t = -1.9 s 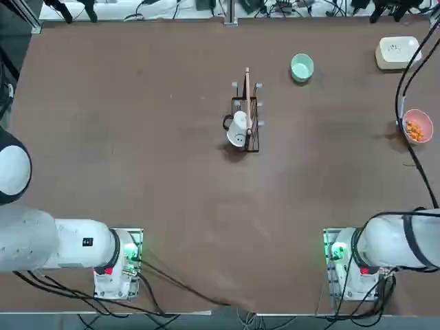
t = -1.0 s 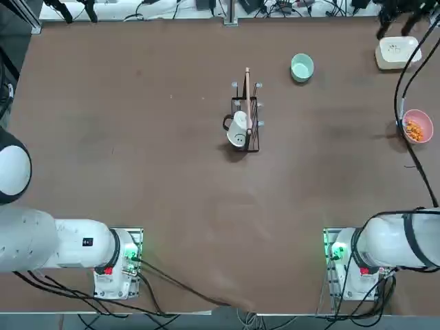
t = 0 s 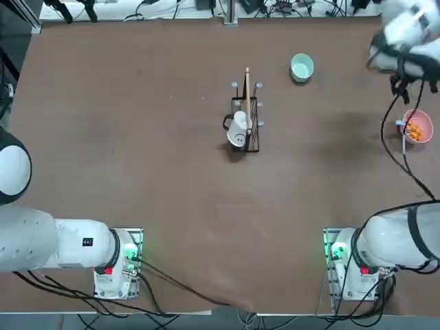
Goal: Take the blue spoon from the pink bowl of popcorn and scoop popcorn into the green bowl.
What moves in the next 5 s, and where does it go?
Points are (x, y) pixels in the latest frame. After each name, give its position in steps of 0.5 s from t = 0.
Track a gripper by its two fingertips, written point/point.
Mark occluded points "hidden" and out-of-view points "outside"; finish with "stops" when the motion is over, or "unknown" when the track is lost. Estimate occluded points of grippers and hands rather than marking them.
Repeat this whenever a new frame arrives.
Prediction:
right gripper: (406, 103)/(434, 93) (400, 112)/(424, 103) (394, 122)/(414, 113) (391, 128)/(408, 119) (394, 128)/(406, 121) (397, 128)/(404, 122) (398, 127)/(404, 123) (399, 127)/(403, 123) (399, 127)/(402, 124) (399, 126)/(402, 123) (398, 123)/(402, 120)

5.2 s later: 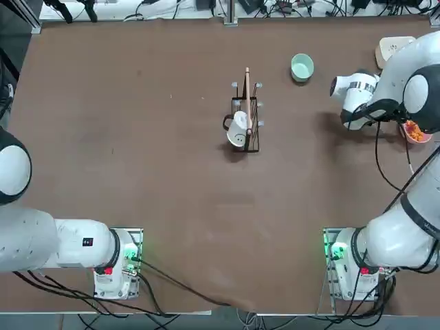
blue spoon: hidden hidden hidden hidden hidden hidden hidden hidden hidden (314, 64) (360, 80)
small orange popcorn pieces: (411, 126) hidden hidden hidden hidden hidden hidden hidden (302, 67) stops
right gripper: (398, 121)/(401, 118) (389, 104)/(393, 101) (369, 83)/(372, 80) (339, 63)/(343, 61) (317, 60)/(321, 58) (304, 60)/(307, 58) (299, 60)/(302, 58) (299, 59)/(302, 57) (300, 55)/(304, 53) (314, 53)/(317, 52) (355, 69)/(358, 67)

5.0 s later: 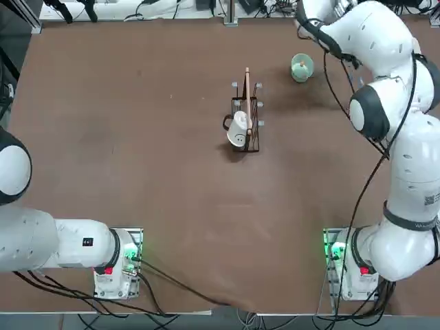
blue spoon: (360, 80) hidden hidden hidden hidden hidden (404, 120) stops
right gripper: (355, 69)/(358, 67) (389, 77)/(393, 75) (390, 89)/(398, 86) (392, 100)/(403, 98) (392, 108)/(407, 105) (388, 102)/(408, 101) (384, 87)/(408, 87) (379, 45)/(404, 46) (376, 16)/(401, 17) (375, 25)/(401, 24) (378, 35)/(403, 34)

